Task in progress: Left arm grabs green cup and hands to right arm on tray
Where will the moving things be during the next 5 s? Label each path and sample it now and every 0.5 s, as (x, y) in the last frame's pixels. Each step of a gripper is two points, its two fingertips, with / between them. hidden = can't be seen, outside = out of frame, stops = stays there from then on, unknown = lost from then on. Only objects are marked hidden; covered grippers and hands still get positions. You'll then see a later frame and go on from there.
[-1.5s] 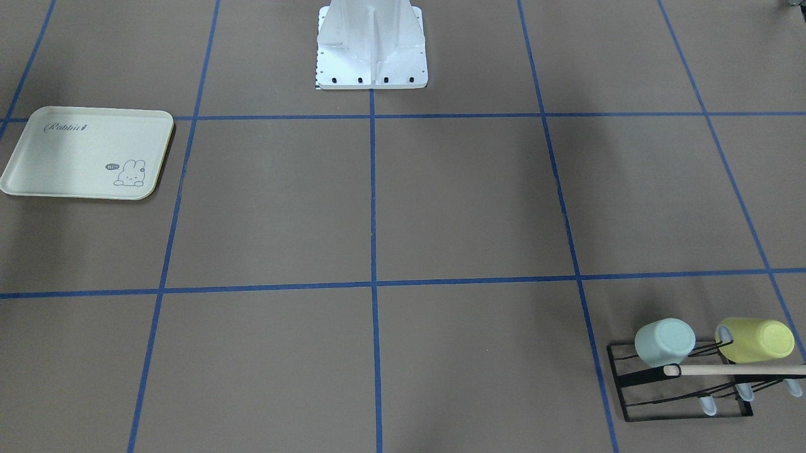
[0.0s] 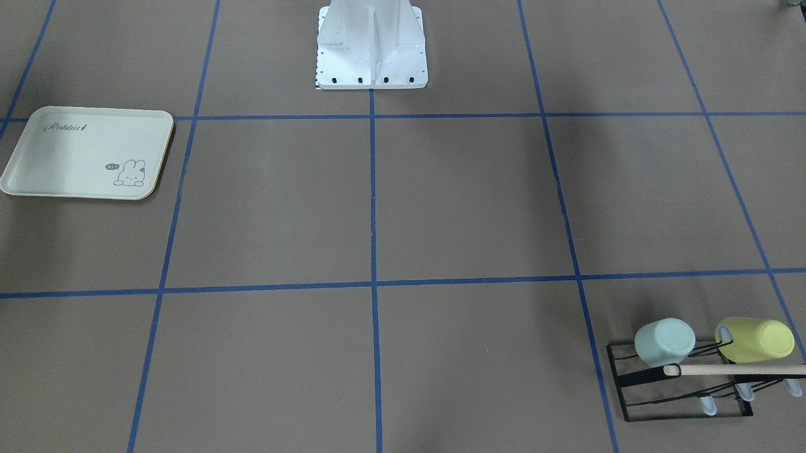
robot's left gripper: outside outside/(784, 160) (802, 205)/(753, 200) (737, 249)/(680, 247) (686, 284)/(627, 283) (685, 313)/(625, 311) (715, 332)/(652, 330) (707, 339)/(644, 338) (703, 336)/(641, 335) (698, 333)/(639, 333) (680, 330)/(635, 330)

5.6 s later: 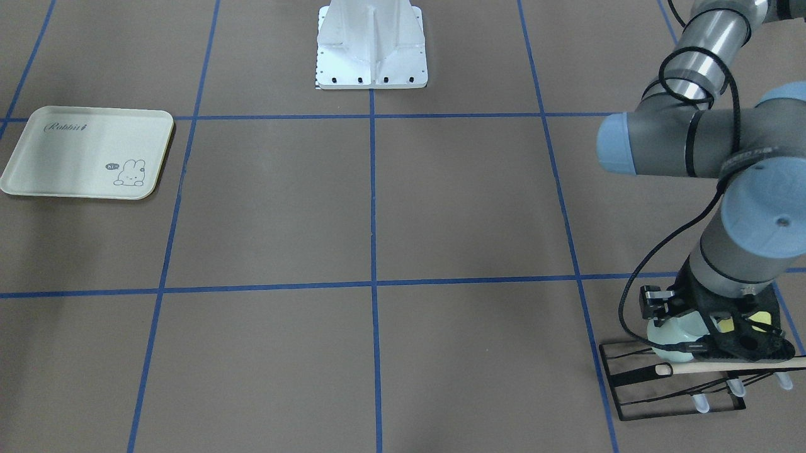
pale green cup: (678, 335) (588, 285) (499, 235) (417, 188) (358, 150) (345, 110) (336, 70) (323, 56) (311, 43) (301, 33) (303, 33)
robot's left gripper: (700, 319)/(654, 319) (686, 272)/(638, 272) (555, 208)/(514, 207) (430, 175)/(394, 170) (374, 140)/(346, 130) (363, 112)/(343, 104) (350, 65)/(336, 52) (340, 54)/(328, 40) (325, 41)/(312, 26) (315, 29)/(301, 14) (315, 31)/(301, 16)
robot's right gripper: outside outside (63, 225)/(10, 233) (157, 219)/(108, 229) (211, 185)/(181, 199) (225, 124)/(215, 148) (258, 84)/(263, 114) (279, 53)/(291, 87) (289, 40)/(302, 76) (295, 35)/(307, 68) (300, 38)/(308, 60)

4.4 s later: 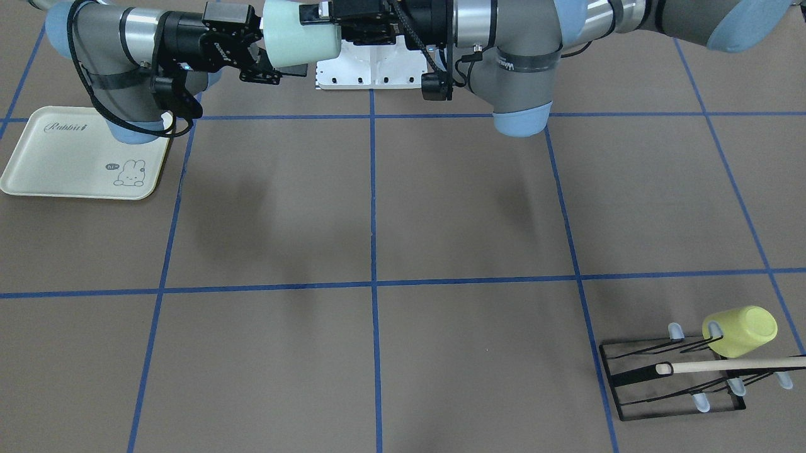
pale green cup: (301, 33) (302, 33) (304, 34) (285, 52) (250, 84) (197, 120) (112, 162) (90, 154) (71, 146) (71, 142) (72, 138)
robot's left gripper: (315, 30)/(302, 14) (314, 30)/(301, 15) (318, 33)/(303, 16) (329, 28)/(312, 5) (351, 62)/(334, 42) (361, 92)/(342, 77) (361, 101)/(339, 88) stops
robot's right gripper: (294, 36)/(306, 70) (300, 38)/(309, 61) (301, 46)/(304, 54) (296, 49)/(297, 50) (253, 77)/(253, 78) (192, 131)/(192, 132) (107, 159)/(106, 159) (59, 161)/(58, 161) (56, 140)/(55, 140) (58, 132)/(57, 132) (56, 132)/(53, 132)

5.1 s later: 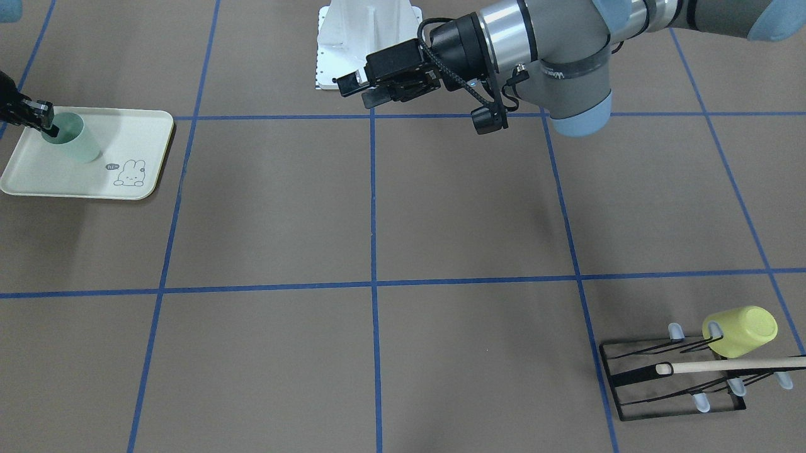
robot's left gripper: (363, 100)/(341, 88) (387, 120)/(364, 107) (588, 169)/(571, 156) (790, 192)/(777, 175) outside outside outside outside outside stops
robot's right gripper: (57, 132)/(52, 132) (48, 128)/(11, 128) outside outside outside outside outside outside outside outside outside

